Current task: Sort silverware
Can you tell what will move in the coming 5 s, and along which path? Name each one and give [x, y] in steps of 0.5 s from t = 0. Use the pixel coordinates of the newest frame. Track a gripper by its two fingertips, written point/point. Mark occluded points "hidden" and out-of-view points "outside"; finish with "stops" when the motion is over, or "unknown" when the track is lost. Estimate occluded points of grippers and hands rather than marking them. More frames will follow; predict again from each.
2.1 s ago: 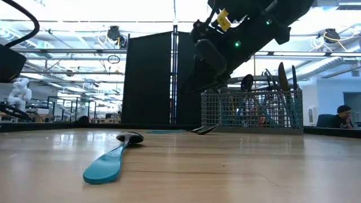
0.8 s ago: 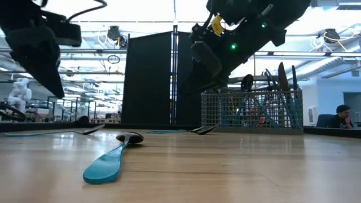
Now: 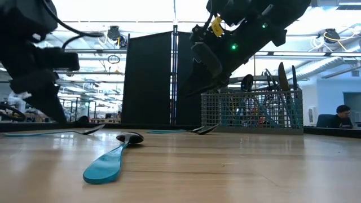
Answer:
teal-handled fork: [56, 133] [57, 132] [59, 132] [113, 58] [123, 36] [133, 14] [136, 9] [138, 8] [145, 15] [176, 48] [207, 81]
robot's left gripper: [62, 121]/[62, 123] [65, 135]/[66, 136] [69, 134]/[69, 134] [122, 56]/[122, 56] outside outside outside outside outside [140, 15]/[139, 10] [117, 25]/[117, 22]
robot's right gripper: [180, 95]/[184, 96] [180, 95]/[184, 96] [181, 93]/[185, 95] [171, 61]/[175, 65] outside/[162, 3] outside outside outside outside [171, 4]/[171, 4] [212, 53]/[212, 53]

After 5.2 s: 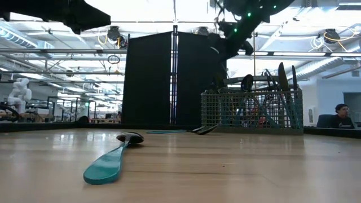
teal-handled fork: [219, 95] [221, 98] [223, 102] stops
teal-handled spoon: [183, 131] [183, 131] [183, 131] [183, 131] [183, 131] [183, 131] [183, 131] [176, 93] [146, 24] [136, 12] [140, 13]
robot's left gripper: [111, 23]/[111, 19] [111, 25]/[111, 22] [112, 24]/[112, 21] [132, 36]/[130, 33] [165, 90]/[165, 88] [188, 130]/[189, 131] [187, 137]/[188, 138] [189, 103]/[189, 103] [162, 14]/[162, 14] outside outside
robot's right gripper: [216, 62]/[216, 62] [221, 81]/[222, 81] [223, 80]/[226, 80] [214, 45]/[216, 47] [206, 55]/[209, 58] [214, 47]/[215, 50] [214, 47]/[215, 49] [215, 49]/[217, 50] [214, 47]/[216, 49] [193, 46]/[196, 48] [192, 40]/[195, 44]

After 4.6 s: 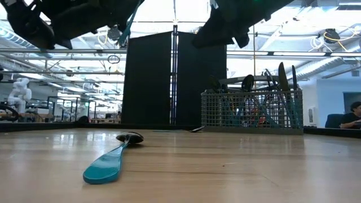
teal-handled spoon: [135, 12] [141, 13] [147, 13] [152, 10] [156, 10] [157, 11] [160, 16] [193, 25] [223, 54] [228, 73] [227, 87]
robot's left gripper: outside outside outside outside outside outside outside [162, 9]/[159, 0] [134, 31]/[135, 28] [130, 26]/[130, 22] [130, 27]/[130, 23]
robot's right gripper: [192, 44]/[196, 46] [191, 39]/[194, 42] [184, 28]/[191, 35] [159, 10]/[167, 23] [154, 6]/[161, 20] [156, 3]/[160, 10] [158, 7]/[159, 7] [189, 17]/[189, 17] [221, 58]/[221, 58] [226, 82]/[227, 82] [228, 86]/[234, 86]

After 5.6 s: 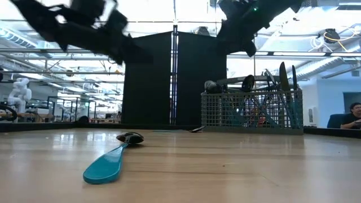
teal-handled utensil: [179, 130] [179, 130] [179, 130] [179, 130] [178, 131] [172, 116] [169, 88] [171, 57] [172, 26] [173, 21] [178, 20]
robot's left gripper: [151, 57]/[153, 53] [176, 102]/[177, 102] [176, 127]/[179, 127] [171, 133]/[172, 135] [170, 135]/[170, 136] [171, 117]/[171, 117] [160, 68]/[160, 68] [162, 21]/[162, 21] [170, 14]/[170, 14] [175, 14]/[175, 14] [175, 14]/[175, 14]
robot's right gripper: [209, 51]/[213, 55] [213, 80]/[217, 84] [219, 83]/[221, 86] [215, 78]/[218, 82] [211, 74]/[214, 79] [211, 74]/[214, 78] [203, 65]/[208, 69] [175, 6]/[182, 14] outside/[177, 7] outside/[175, 6] [174, 4]/[175, 4]

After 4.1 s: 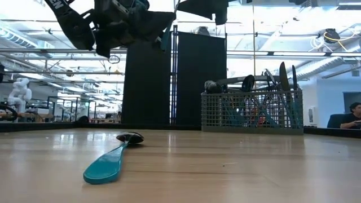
teal-handled utensil: [172, 20] [173, 21] [183, 19] [205, 16] [227, 37] [230, 77] [232, 103] stops
robot's left gripper: [172, 14]/[172, 14] [175, 14]/[175, 14] [174, 13]/[174, 13] [175, 16]/[167, 6] [156, 31]/[149, 22] [153, 24]/[144, 12] [154, 20]/[144, 5] [149, 34]/[138, 23] [137, 63]/[103, 65] [137, 129]/[94, 134] [131, 152]/[106, 156]
robot's right gripper: outside/[176, 7] outside/[176, 6] [174, 4]/[174, 4] outside [226, 36]/[226, 36] [227, 75]/[227, 75] [227, 83]/[230, 83] [233, 71]/[239, 72] [222, 37]/[224, 47] [225, 5]/[226, 19] [226, 8]/[227, 21]

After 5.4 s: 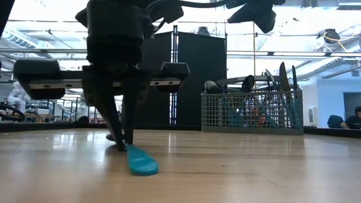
teal-handled spoon: [133, 153] [187, 82] [191, 74] [194, 72] [196, 77] [202, 87] [204, 76] [212, 86] [219, 96] [226, 104] [226, 104]
robot's left gripper: [124, 149]/[123, 150] [175, 78]/[174, 78] [181, 69]/[181, 69] [184, 67]/[184, 67] [185, 67]/[185, 67] [193, 60]/[183, 70] [148, 40]/[141, 45] [136, 31]/[132, 29] [134, 32]/[129, 29] [133, 20]/[128, 13] [123, 20]/[116, 7]
robot's right gripper: [226, 8]/[227, 20] [229, 18]/[231, 31] [200, 36]/[203, 55] [183, 62]/[190, 80] [183, 75]/[184, 79] [190, 91]/[190, 91] [201, 70]/[201, 70] [217, 73]/[217, 73] [220, 88]/[222, 87] [220, 67]/[226, 67] [229, 23]/[230, 32]

